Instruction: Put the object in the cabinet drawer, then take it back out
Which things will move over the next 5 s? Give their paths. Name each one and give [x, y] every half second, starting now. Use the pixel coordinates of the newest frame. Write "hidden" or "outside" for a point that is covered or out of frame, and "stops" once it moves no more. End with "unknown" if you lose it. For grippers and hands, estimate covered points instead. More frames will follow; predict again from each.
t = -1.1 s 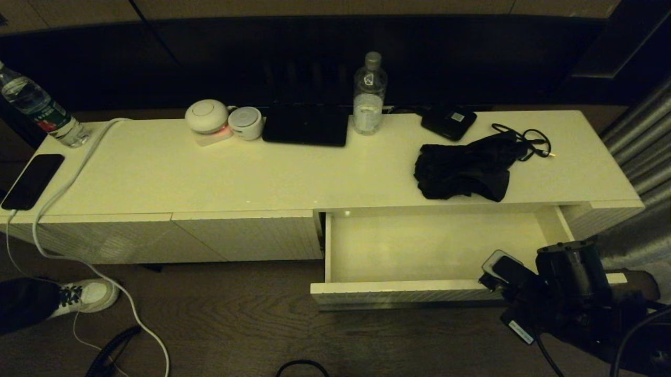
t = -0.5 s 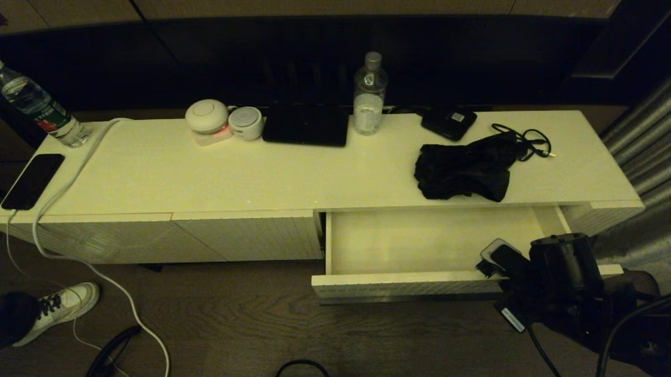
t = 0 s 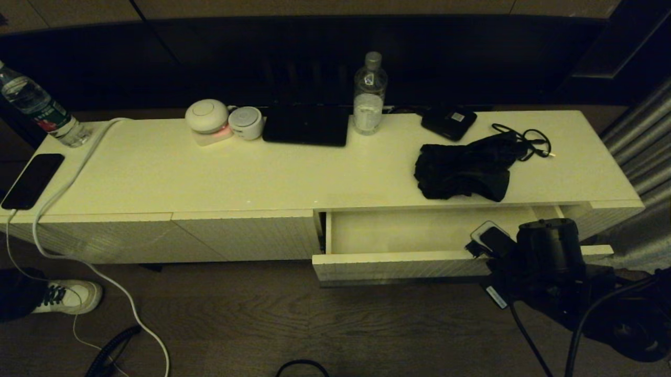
white cabinet drawer: [451, 243] [449, 237] [447, 231] [446, 228] stops
robot's right gripper: [492, 264] [481, 248] [475, 235] [469, 220] [470, 215] [509, 217] [641, 265] outside stops

